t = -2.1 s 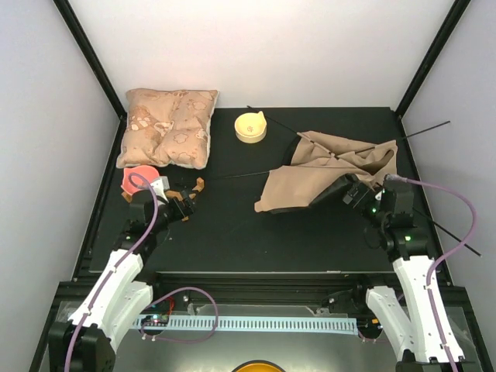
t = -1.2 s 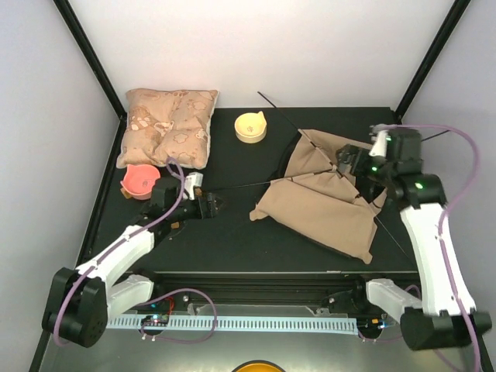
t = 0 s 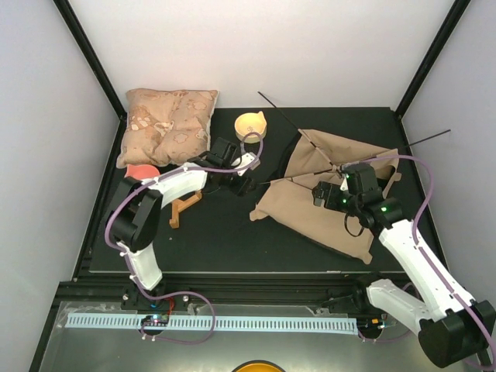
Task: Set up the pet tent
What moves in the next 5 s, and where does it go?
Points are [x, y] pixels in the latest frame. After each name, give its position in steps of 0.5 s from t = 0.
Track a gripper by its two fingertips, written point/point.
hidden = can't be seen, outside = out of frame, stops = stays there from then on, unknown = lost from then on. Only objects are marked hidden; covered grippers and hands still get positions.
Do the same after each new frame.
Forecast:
tan fabric pet tent with crossed poles: [326, 191] [326, 191] [326, 191] [326, 191] [326, 181] [316, 176] [303, 178] [303, 181] [303, 181] [300, 183] [294, 169]
wooden bowl stand: [179, 203] [177, 205] [171, 210] [171, 210] [165, 216] [161, 219] [161, 219] hidden [161, 219] stops
robot's left gripper: [245, 180]/[254, 188] [246, 186]/[253, 192] [249, 187]/[253, 192] [252, 183]/[256, 189] [257, 188]/[258, 188] [256, 163]/[256, 163] [239, 174]/[239, 174] [247, 186]/[257, 195] [268, 181]/[277, 188] [278, 185]/[279, 185] [271, 176]/[272, 177]
robot's right gripper: [313, 191]/[340, 197] [311, 191]/[338, 196] [311, 191]/[338, 196] [312, 191]/[340, 196] [314, 190]/[342, 195] [314, 183]/[341, 188] [313, 161]/[336, 171] [304, 165]/[321, 178] [312, 169]/[331, 181] [316, 170]/[335, 181] [317, 177]/[336, 186]

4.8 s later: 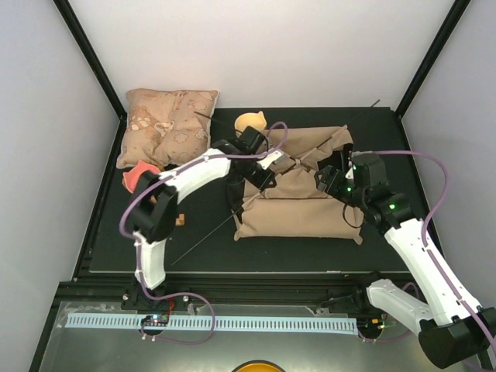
tan fabric pet tent with crossed poles: [297, 184] [288, 138] [247, 94] [210, 68] [205, 65] [208, 71] [210, 91] [211, 115] [207, 154] [211, 162] [216, 164]
robot's left gripper: [274, 185]/[274, 185] [262, 163]/[263, 164] [238, 131]/[239, 131] [234, 81]/[235, 81] [234, 79]/[235, 79] [232, 88]/[233, 88] [236, 111]/[242, 112] [239, 123]/[247, 122] [233, 145]/[246, 141] [214, 183]/[232, 170] [223, 202]/[237, 187]
robot's right gripper: [316, 174]/[335, 185] [316, 177]/[334, 175] [304, 184]/[318, 173] [275, 208]/[286, 196] [258, 222]/[269, 210] [253, 218]/[256, 214] [257, 209]/[258, 208] [260, 210]/[260, 209] [263, 211]/[264, 210] [265, 217]/[266, 216] [265, 219]/[266, 218]

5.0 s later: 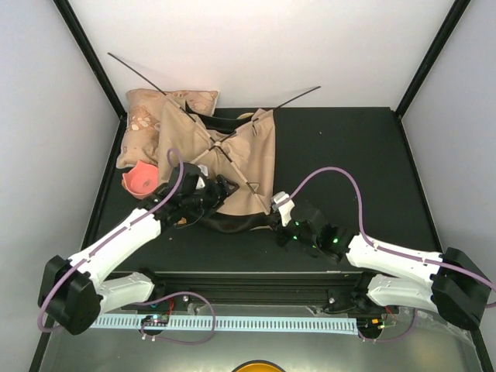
tan fabric pet tent with crossed poles: [216, 164] [216, 166] [216, 166] [215, 167] [208, 163] [221, 105] [219, 87] [223, 86] [213, 88] [214, 91] [219, 92]
robot's left gripper: [223, 203]/[238, 187] [229, 202]/[240, 189] [232, 181]/[242, 168] [238, 175]/[239, 175] [238, 172]/[239, 172] [246, 147]/[247, 147] [245, 127]/[246, 128] [247, 130]/[248, 130] [240, 128]/[241, 128] [241, 132]/[241, 133] [242, 132]/[245, 133]
robot's right gripper: [265, 219]/[266, 218] [265, 221]/[266, 220] [265, 221]/[266, 220] [267, 222]/[268, 221] [267, 226]/[275, 218] [269, 238]/[279, 221] [265, 239]/[274, 223] [262, 226]/[272, 211] [265, 226]/[275, 209] [252, 222]/[256, 212] [252, 213]/[253, 212]

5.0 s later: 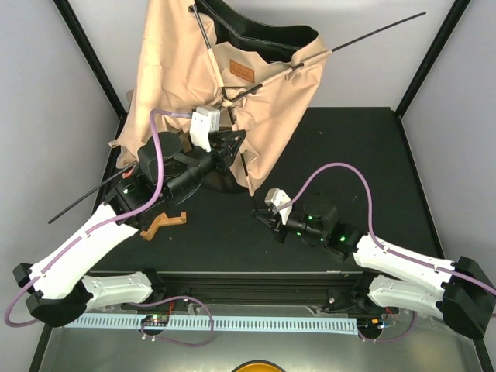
tan fabric pet tent with crossed poles: [219, 91] [219, 95] [214, 93] [204, 90] [219, 91] [220, 93] [219, 92] [219, 93] [229, 95] [238, 97] [239, 96]
robot's left gripper: [242, 131]/[244, 133] [244, 134]/[246, 135] [236, 130]/[237, 131] [231, 122]/[232, 122] [236, 124]/[236, 124] [237, 126]/[237, 126] [236, 124]/[237, 125] [235, 124]/[236, 124] [247, 114]/[247, 114] [254, 113]/[255, 113] [255, 111]/[255, 111]
robot's right gripper: [252, 213]/[253, 212] [253, 212]/[254, 211] [255, 220]/[261, 207] [258, 223]/[266, 208] [254, 210]/[260, 198] [250, 200]/[256, 190] [250, 199]/[255, 190] [252, 195]/[252, 195] [254, 208]/[254, 207] stops

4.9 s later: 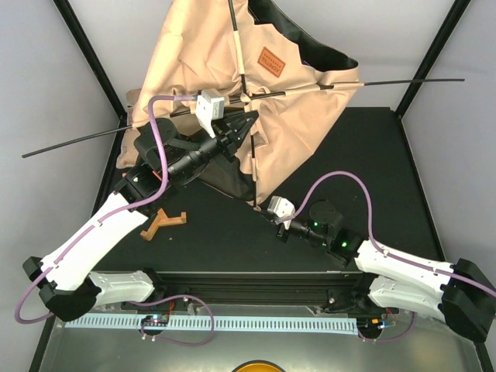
tan fabric pet tent with crossed poles: [239, 96] [239, 96] [242, 98] [249, 104] [252, 124] [256, 146] [257, 159] [256, 158] [255, 158] [256, 158] [253, 153]
robot's left gripper: [255, 111]/[255, 111] [255, 111]/[256, 112] [257, 112]/[258, 113] [261, 120]/[261, 120] [261, 153]/[262, 153] [264, 183]/[264, 183] [263, 183]/[264, 183] [263, 183]/[263, 183] [262, 182]/[262, 183] [262, 182]/[263, 183] [259, 174]/[260, 175]
robot's right gripper: [256, 211]/[256, 210] [257, 210]/[257, 209] [256, 208]/[256, 207] [256, 211]/[257, 210] [256, 223]/[257, 222] [257, 236]/[260, 232] [256, 232]/[261, 224] [258, 241]/[263, 234] [256, 242]/[259, 239] [255, 241]/[255, 241] [257, 237]/[257, 237]

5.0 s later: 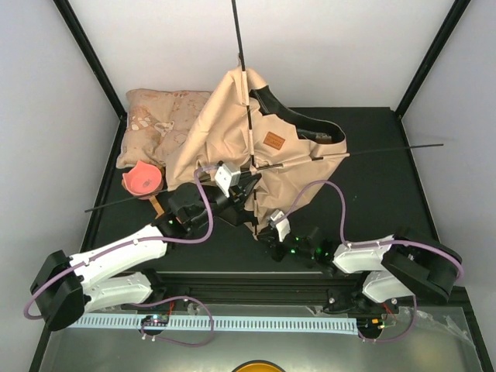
tan fabric pet tent with crossed poles: [253, 152] [254, 157] [254, 159] [249, 158] [248, 159] [251, 160] [250, 163] [256, 164] [262, 166] [266, 169] [269, 170]
robot's left gripper: [259, 174]/[260, 175] [262, 181]/[262, 181] [262, 182]/[263, 182] [258, 180]/[258, 180] [257, 180]/[258, 181] [258, 182]/[258, 183] [259, 181]/[260, 181] [264, 185]/[265, 186] [268, 187]/[269, 188] [273, 190]/[273, 191] [278, 192]/[279, 193]
robot's right gripper: [257, 236]/[257, 236] [264, 238]/[264, 238] [256, 232]/[261, 228] [257, 240]/[269, 230] [254, 243]/[264, 235] [261, 242]/[263, 241] [260, 234]/[262, 234] [260, 233]/[269, 227] [266, 229]/[274, 217] [269, 162]/[284, 146] [274, 123]/[291, 115]

